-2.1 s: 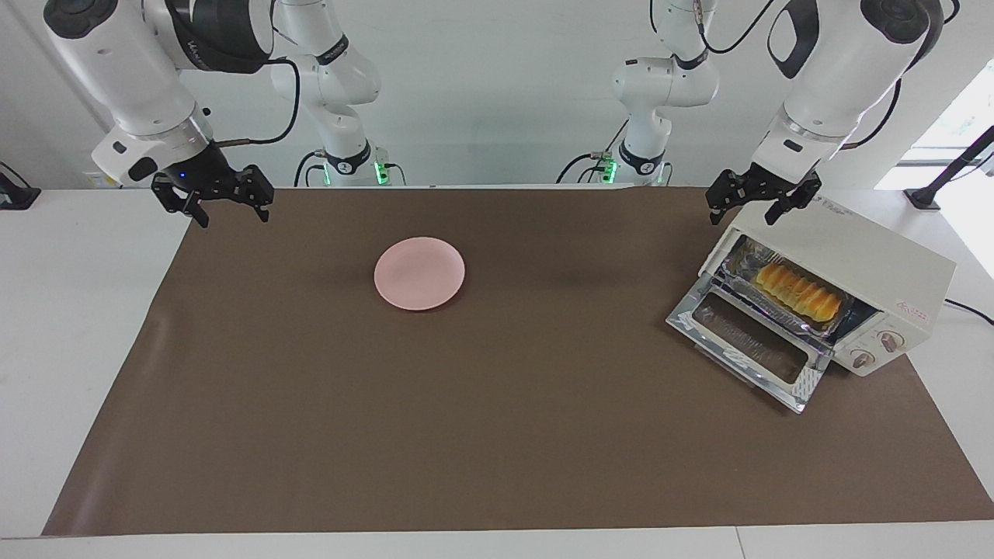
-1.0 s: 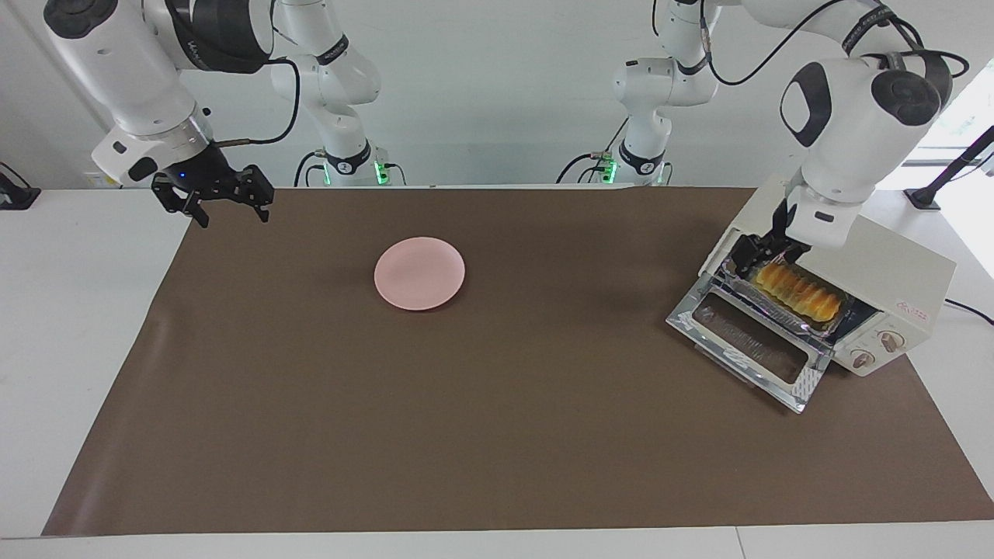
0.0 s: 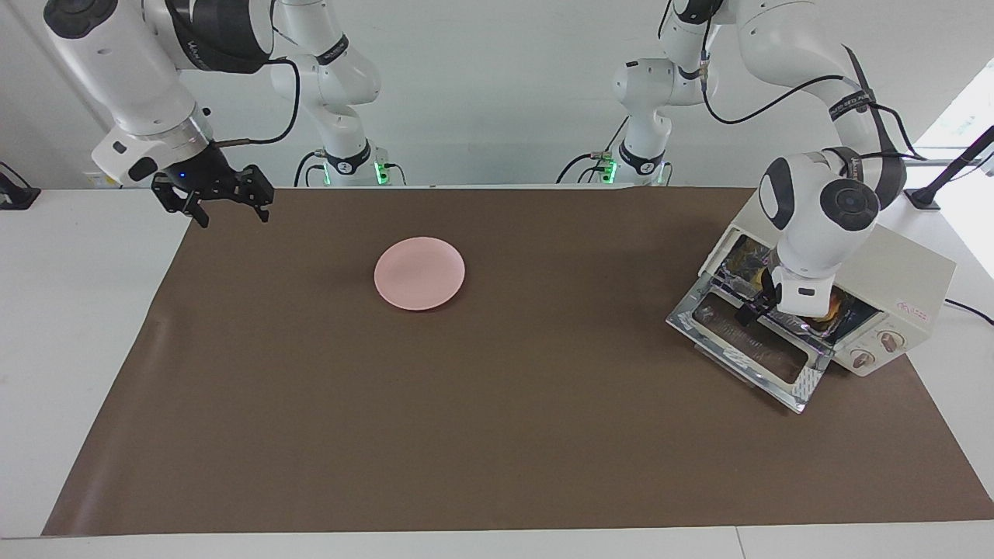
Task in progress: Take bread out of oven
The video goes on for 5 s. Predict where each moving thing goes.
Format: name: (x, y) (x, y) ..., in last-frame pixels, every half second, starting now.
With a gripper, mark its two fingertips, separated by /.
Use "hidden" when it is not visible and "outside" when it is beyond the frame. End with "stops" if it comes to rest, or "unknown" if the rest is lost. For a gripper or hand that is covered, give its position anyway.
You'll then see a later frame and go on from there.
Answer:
foil tray: (786, 286) (786, 286) (774, 297) (661, 313) (588, 303) (579, 304) stops
yellow ridged bread: (797, 290) (797, 290) (786, 308) (669, 321) (593, 314) (586, 318) stops
robot's left gripper: (750, 324)/(784, 300) (750, 321)/(772, 305) (749, 316)/(750, 316) (625, 315)/(626, 315) (555, 305)/(556, 305) (545, 314)/(564, 313) (610, 299)/(653, 289) (693, 246)/(738, 236) (711, 214)/(756, 206) (719, 215)/(765, 208) (716, 223)/(762, 217)
robot's right gripper: (207, 222)/(263, 218) (207, 222)/(263, 218) (207, 222)/(263, 218) (207, 222)/(263, 218) (206, 221)/(262, 217) (207, 217)/(263, 213) (214, 208)/(269, 204) (344, 206)/(396, 205) (468, 249)/(513, 253) (517, 281)/(558, 288) (517, 297)/(558, 303)

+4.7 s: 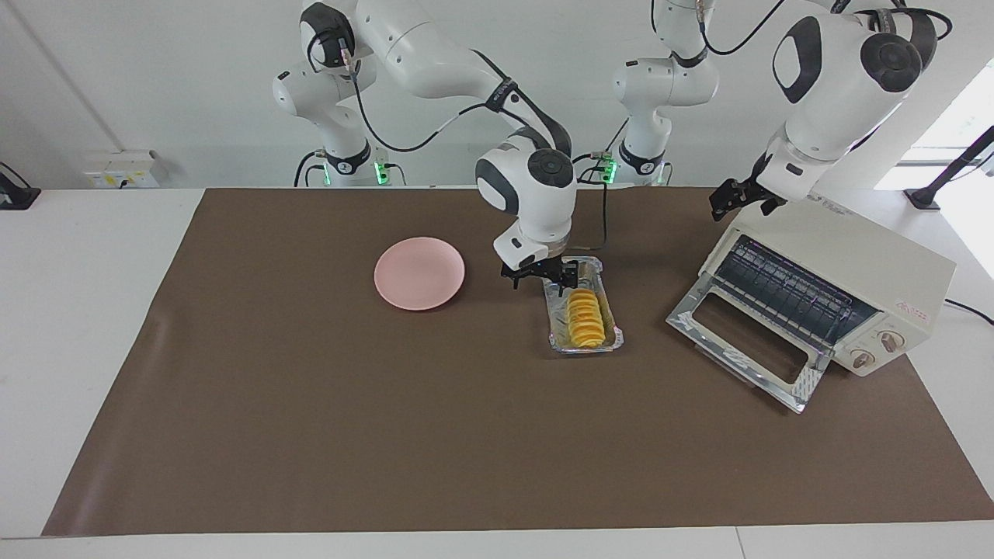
foil tray: (579, 304) (579, 304) (575, 304) (567, 306) (553, 316) (466, 360) (392, 397) (378, 402) stops
yellow ridged bread: (586, 318) (586, 318) (578, 318) (569, 318) (555, 330) (470, 376) (399, 413) (386, 418) stops
robot's right gripper: (517, 288)/(558, 295) (515, 306)/(556, 310) (529, 316)/(542, 317) (534, 315)/(535, 315) (491, 333)/(492, 333) (394, 377)/(395, 377) (349, 406)/(350, 406) (349, 412)/(351, 412) (329, 394)/(365, 396) (344, 386)/(393, 387) (350, 401)/(397, 402)

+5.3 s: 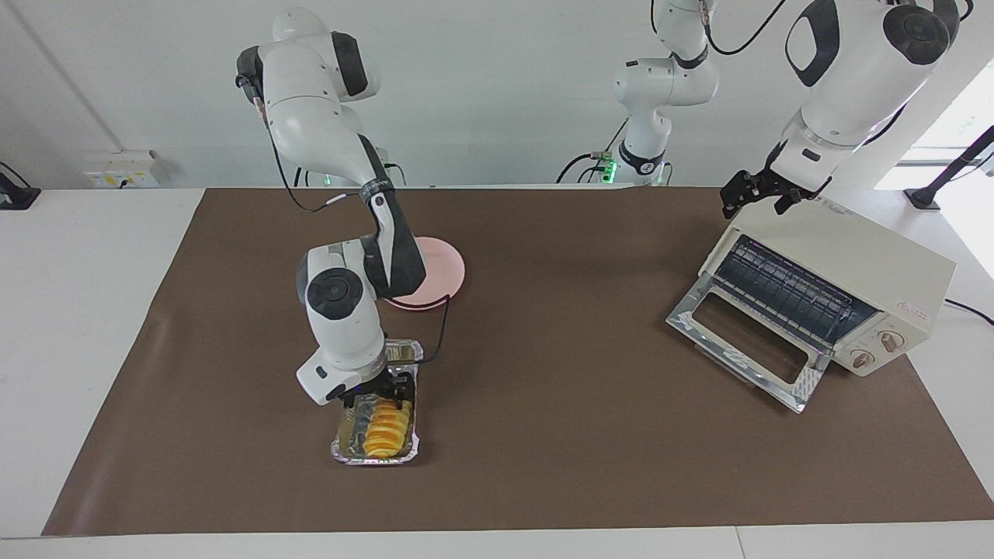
yellow ridged bread: (388, 418) (382, 419) (374, 415) (367, 403) (387, 352) (423, 281) stops
robot's right gripper: (357, 407)/(394, 409) (376, 409)/(380, 410) (372, 402)/(375, 402) (363, 372)/(366, 373) (378, 294)/(382, 294) (425, 257)/(428, 258) (420, 267)/(423, 267) (411, 265)/(433, 267) (331, 265)/(377, 268) (240, 218)/(294, 214) (210, 200)/(265, 197)

